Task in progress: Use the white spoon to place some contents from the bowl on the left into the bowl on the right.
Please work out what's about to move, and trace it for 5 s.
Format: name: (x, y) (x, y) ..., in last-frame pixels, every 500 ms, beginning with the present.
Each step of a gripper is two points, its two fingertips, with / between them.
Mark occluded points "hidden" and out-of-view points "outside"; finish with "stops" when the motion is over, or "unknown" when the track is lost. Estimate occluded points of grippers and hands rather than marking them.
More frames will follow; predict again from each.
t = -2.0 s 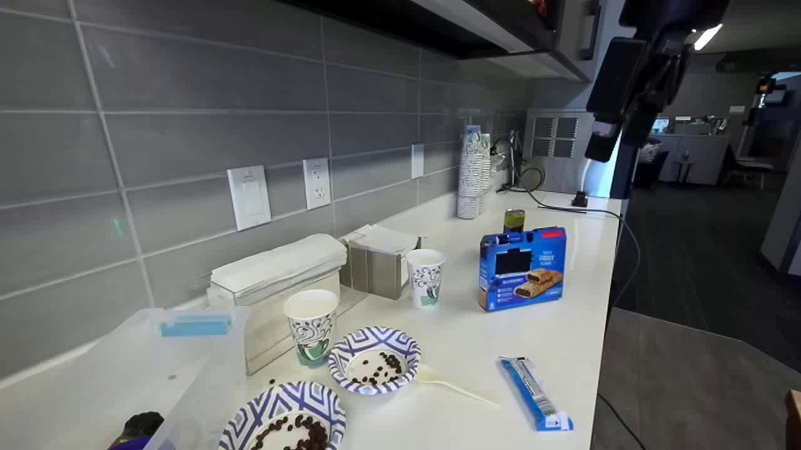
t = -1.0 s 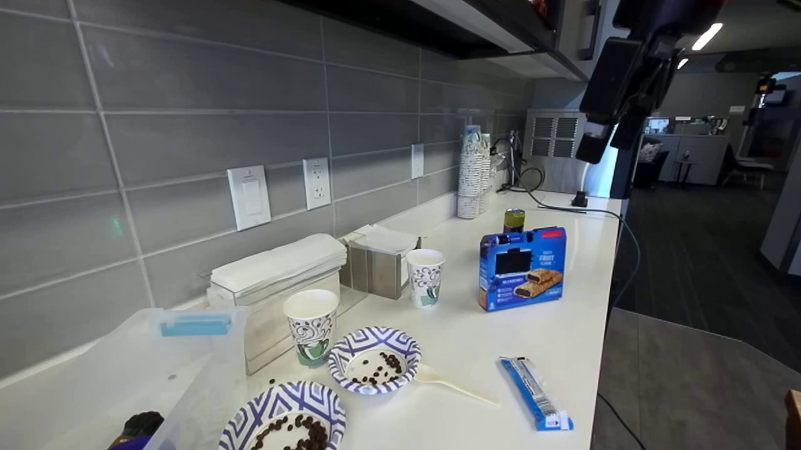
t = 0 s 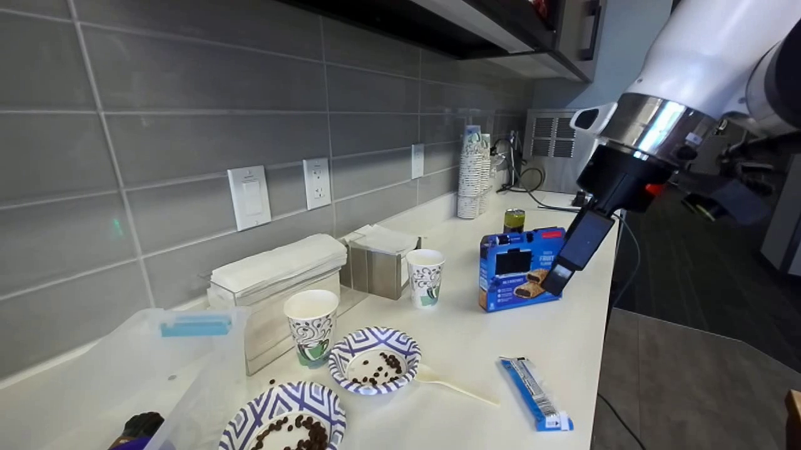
white plastic spoon: (451, 385) (451, 385) (451, 385) (451, 385) (451, 385) (451, 385) (451, 385) (451, 384) (452, 382) (454, 390) (451, 423)
gripper: (556, 270)/(549, 292) (521, 309)/(509, 338) (509, 350)/(493, 385) (516, 372)/(503, 413) (501, 368)/(486, 410) (485, 361)/(471, 402) (479, 363)/(467, 402) (466, 375)/(457, 403) (456, 381)/(454, 388) (458, 387)/(456, 392) (469, 430)/(467, 436)

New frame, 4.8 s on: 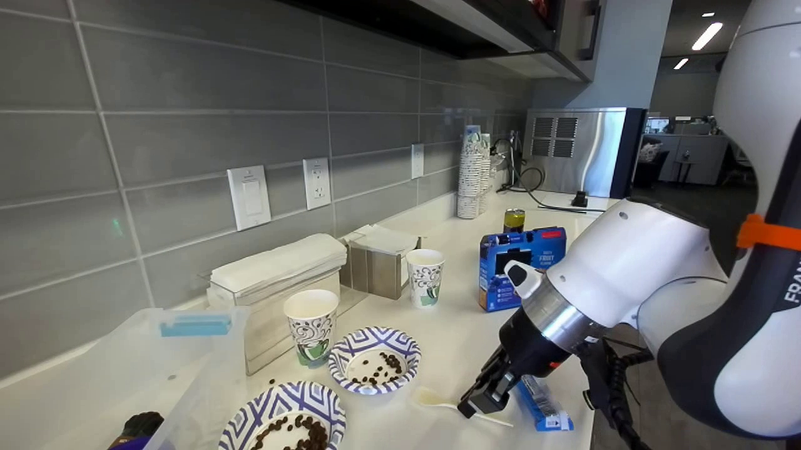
white plastic spoon: (457, 408) (442, 446) (399, 392) (385, 395) (355, 417) (324, 440) hidden hidden hidden hidden hidden
gripper: (464, 406)/(462, 412) outside (410, 390)/(406, 396) (395, 391)/(391, 396) (379, 392)/(376, 398) (340, 432)/(335, 438) outside outside outside outside (307, 448)/outside

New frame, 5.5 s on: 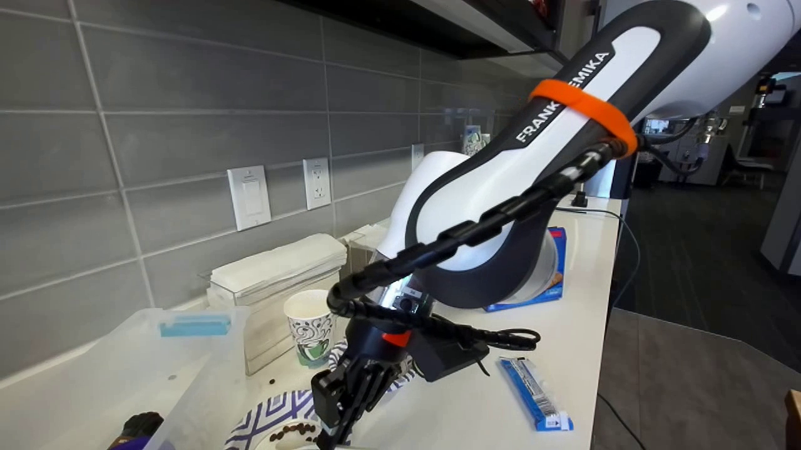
gripper: (333, 443)/(325, 447) (341, 449)/outside outside outside outside outside outside outside outside outside outside

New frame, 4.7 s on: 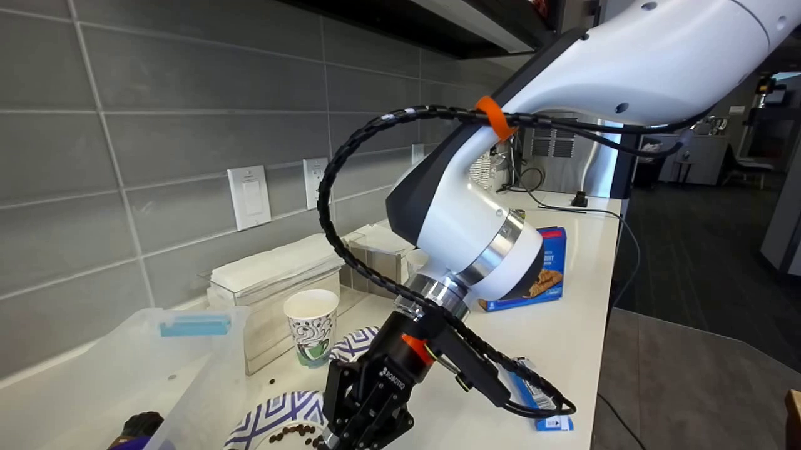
white plastic spoon: hidden hidden hidden hidden (318, 444) (323, 433) (329, 418) (317, 423) (320, 400) (370, 346) (412, 326)
blue patterned paper bowl with many beans: (287, 437) (287, 436) (292, 432) (296, 424) (298, 414) (294, 412) (287, 414) stops
dark coffee bean: hidden hidden hidden hidden (293, 434) (297, 424) (303, 411) (291, 416) (294, 395) (345, 341) (387, 322)
gripper: outside outside outside outside (333, 445)/(327, 448) (333, 428)/(327, 432) (337, 416)/(331, 420) (327, 421)/(321, 426) (333, 397)/(328, 402) (380, 345)/(376, 350) (422, 321)/(419, 326)

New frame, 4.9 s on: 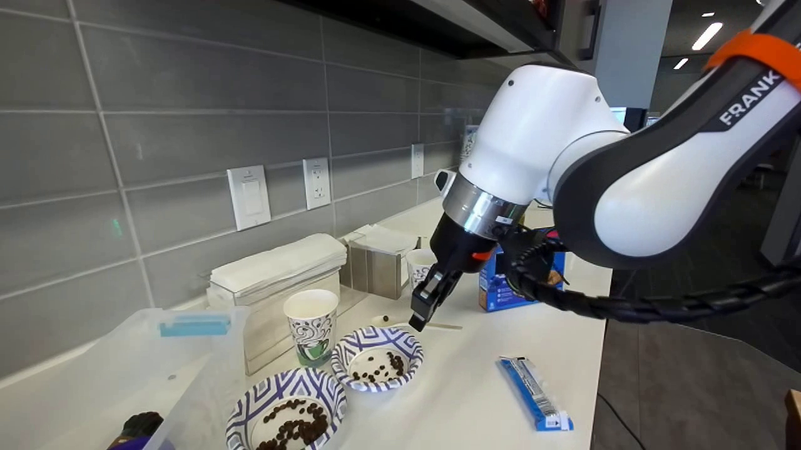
white plastic spoon: (409, 324) (428, 340) (417, 334) (404, 325) (400, 321) (398, 317) (396, 313) (396, 319) (399, 338) (400, 371) (420, 397)
dark coffee bean: (386, 319) (400, 342) (391, 340) (380, 336) (377, 336) (376, 337) (373, 350) (372, 357) stops
gripper: (418, 322)/(415, 326) (436, 336)/(435, 343) (427, 322)/(427, 330) (415, 315)/(416, 323) (410, 308)/(413, 316) (407, 307)/(411, 314) (404, 302)/(409, 309) (406, 298)/(410, 305) (409, 317)/(410, 325) (408, 366)/(407, 374) (428, 393)/(426, 400)

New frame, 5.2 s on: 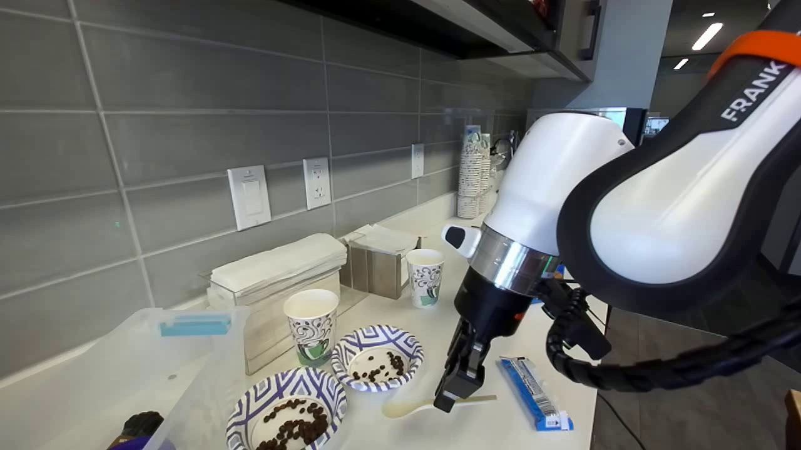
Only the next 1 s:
white plastic spoon: (432, 404) (443, 416) (453, 427)
gripper: (441, 399)/(440, 406) (463, 406)/(464, 415) (450, 362)/(452, 398)

